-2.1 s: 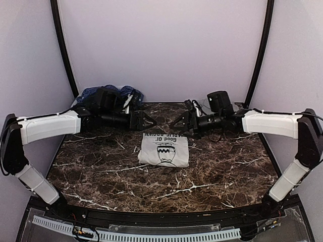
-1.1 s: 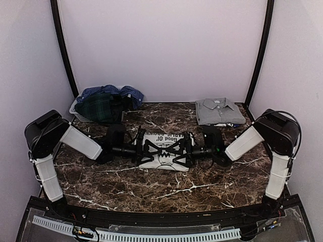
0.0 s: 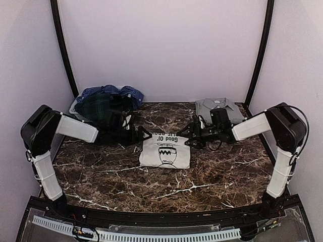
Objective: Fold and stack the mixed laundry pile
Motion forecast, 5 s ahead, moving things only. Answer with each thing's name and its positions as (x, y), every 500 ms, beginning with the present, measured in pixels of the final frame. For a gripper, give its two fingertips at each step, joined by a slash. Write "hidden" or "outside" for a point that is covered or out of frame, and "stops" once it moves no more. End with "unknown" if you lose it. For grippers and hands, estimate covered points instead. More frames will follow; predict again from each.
white Charlie Brown T-shirt: (165, 151) (165, 151) (165, 151) (168, 152) (171, 152) (173, 153) (180, 153) (193, 151) (207, 150) (236, 145) (241, 148)
robot's left gripper: (140, 140)/(152, 136) (163, 139)/(171, 150) (183, 162)/(185, 172) (189, 165)/(190, 166) (193, 166)/(193, 168) (195, 162)/(195, 163) (195, 163)/(195, 164) (192, 157)/(196, 169) (169, 150)/(177, 163) (160, 150)/(169, 162) (154, 147)/(164, 158)
robot's right gripper: (178, 135)/(185, 143) (192, 141)/(200, 148) (200, 152)/(208, 162) (201, 153)/(208, 163) (192, 152)/(197, 163) (188, 152)/(192, 164) (188, 147)/(191, 156) (190, 147)/(191, 149) (213, 138)/(214, 139) (243, 126)/(245, 126) (238, 130)/(240, 129)

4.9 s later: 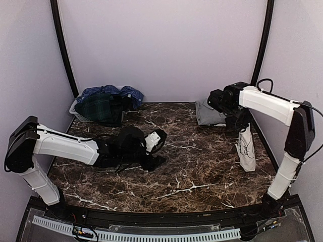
white Charlie Brown T-shirt: (246, 148) (210, 147) (191, 151) (191, 151) (191, 151) (190, 150) (181, 145) (171, 141) (170, 142) (166, 152) (166, 152)
robot's left gripper: (155, 148)/(165, 159) (137, 137)/(149, 146) (113, 130)/(127, 133) (134, 127)/(144, 128) (176, 132)/(184, 136) (187, 140)/(196, 147) (165, 134)/(175, 136) (153, 128)/(167, 132) (146, 133)/(160, 137) (149, 143)/(161, 152) (166, 155)/(175, 166)
robot's right gripper: (243, 127)/(245, 126) (193, 138)/(195, 137) (156, 157)/(168, 150) (183, 118)/(197, 118) (207, 140)/(218, 142) (208, 153)/(218, 156) (204, 164)/(204, 164) (193, 124)/(202, 126) (189, 138)/(194, 138) (181, 173)/(188, 173) (189, 144)/(195, 146)

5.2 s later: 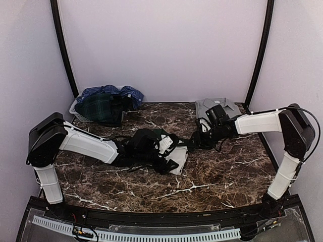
white Charlie Brown T-shirt: (166, 152) (166, 152) (166, 152) (166, 153) (166, 153) (167, 153) (170, 155) (171, 156) stops
robot's left gripper: (169, 155)/(178, 166) (171, 162)/(178, 174) (171, 164)/(177, 175) (171, 164)/(177, 175) (171, 164)/(177, 175) (172, 167)/(177, 176) (173, 168)/(178, 181) (179, 164)/(185, 177) (184, 173)/(186, 180) (184, 171)/(188, 186) (182, 169)/(185, 185)
robot's right gripper: (187, 145)/(196, 147) (190, 147)/(192, 148) (191, 130)/(192, 131) (192, 145)/(199, 150) (190, 146)/(190, 147) (187, 129)/(187, 129) (191, 130)/(199, 133) (202, 144)/(209, 149) (197, 156)/(204, 161) (190, 162)/(196, 169) (191, 161)/(197, 168)

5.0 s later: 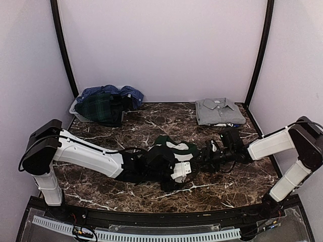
white Charlie Brown T-shirt: (172, 158) (171, 158) (172, 158) (174, 157) (174, 156) (175, 155) (175, 148) (175, 131) (187, 119) (201, 104) (214, 104)
robot's left gripper: (182, 169)/(185, 185) (181, 181)/(181, 191) (184, 183)/(184, 183) (188, 175)/(188, 176) (190, 171)/(190, 172) (191, 168)/(191, 169) (190, 164)/(191, 168) (172, 156)/(180, 171) (164, 157)/(175, 176) (162, 161)/(173, 180) (162, 161)/(173, 180)
robot's right gripper: (190, 161)/(197, 168) (192, 164)/(198, 171) (187, 165)/(193, 172) (188, 162)/(195, 171) (187, 162)/(192, 172) (183, 159)/(185, 167) (185, 156)/(185, 157) (182, 123)/(183, 123) (193, 111)/(194, 110) (204, 92)/(205, 92) (221, 94)/(222, 94)

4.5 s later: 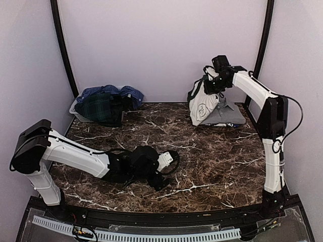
white Charlie Brown T-shirt: (202, 103) (214, 104) (220, 105) (224, 107) stops
dark green plaid skirt: (100, 108) (100, 108) (100, 108) (100, 108) (100, 108) (101, 108) (101, 108) (101, 101) (95, 81) (106, 68) (157, 111)
robot's left gripper: (161, 161)/(173, 180) (162, 161)/(173, 181) (161, 163)/(172, 182) (146, 140)/(162, 153) (109, 101)/(128, 102) (80, 98)/(97, 93) (86, 110)/(100, 104) (94, 97)/(95, 96) (86, 57)/(87, 57) (94, 27)/(95, 27) (131, 66)/(133, 66)
robot's right gripper: (205, 92)/(206, 91) (222, 94)/(223, 94) (228, 96)/(231, 96) (233, 96)/(246, 96) (233, 73)/(248, 76) (210, 85)/(225, 87) (210, 87)/(224, 89) (210, 89)/(224, 91) (209, 90)/(224, 92) (209, 89)/(224, 91) (212, 90)/(227, 91)

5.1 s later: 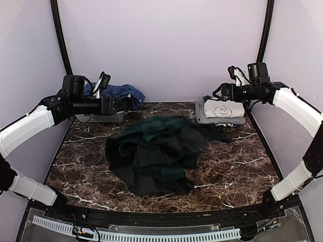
dark green plaid skirt: (158, 153) (162, 169) (163, 169) (163, 168) (157, 153) (154, 167) (154, 168) (154, 168) (150, 155) (147, 146) (153, 171)
robot's left gripper: (118, 105)/(126, 104) (123, 142)/(137, 143) (133, 154)/(145, 155) (141, 142)/(141, 142) (146, 108)/(147, 108) (146, 196)/(148, 203) (115, 133)/(127, 136) (120, 145)/(134, 141) (131, 142)/(138, 139) (109, 110)/(121, 104) (103, 125)/(115, 120)
robot's right gripper: (213, 94)/(227, 96) (202, 129)/(214, 128) (187, 131)/(198, 130) (183, 128)/(184, 128) (188, 98)/(188, 98) (192, 114)/(195, 113) (169, 130)/(177, 128) (155, 134)/(167, 133) (156, 140)/(157, 140) (144, 97)/(144, 97) (186, 186)/(191, 181)

